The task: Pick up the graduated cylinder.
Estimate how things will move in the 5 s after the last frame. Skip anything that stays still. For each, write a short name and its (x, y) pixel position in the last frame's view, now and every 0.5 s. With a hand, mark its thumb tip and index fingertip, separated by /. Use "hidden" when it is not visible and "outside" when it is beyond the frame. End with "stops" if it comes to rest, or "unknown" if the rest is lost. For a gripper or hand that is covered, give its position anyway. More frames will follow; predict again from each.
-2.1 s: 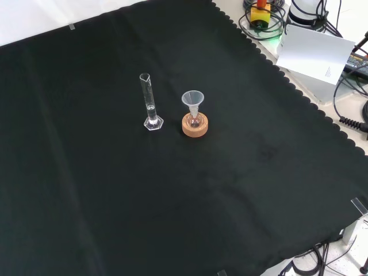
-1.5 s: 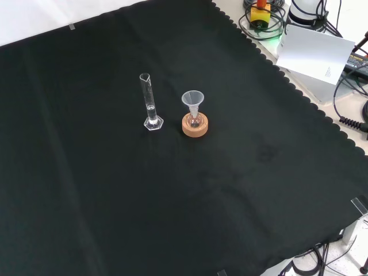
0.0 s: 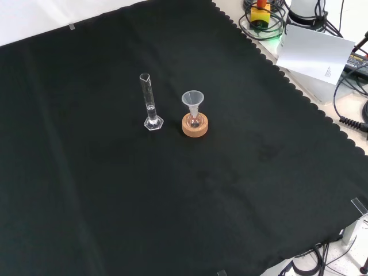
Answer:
robot hand: outside (151, 36)/(112, 29) (154, 45)/(113, 38) (154, 47)/(114, 38) (162, 69)/(122, 64) (164, 73)/(126, 70) (164, 82)/(129, 81) (163, 90)/(130, 91) (163, 95)/(131, 98) (163, 99)/(131, 103) (162, 99)/(131, 103)

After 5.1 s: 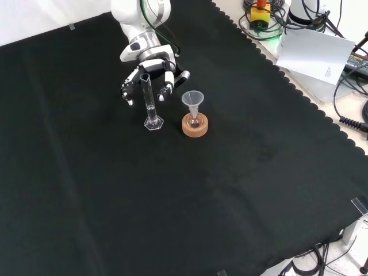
glass graduated cylinder: (149, 102) (149, 102) (149, 102) (148, 101) (146, 100) (144, 98) (142, 96) (140, 92) (143, 84) (150, 73) (156, 63)
robot hand: (162, 99)/(131, 103) (163, 102)/(133, 108) (160, 102)/(135, 109) (157, 103)/(136, 109) (155, 103)/(138, 110) (150, 105)/(138, 109) (148, 104)/(137, 108) (146, 100)/(136, 105) (149, 92)/(139, 96) (155, 83)/(145, 84) (160, 74)/(151, 72)

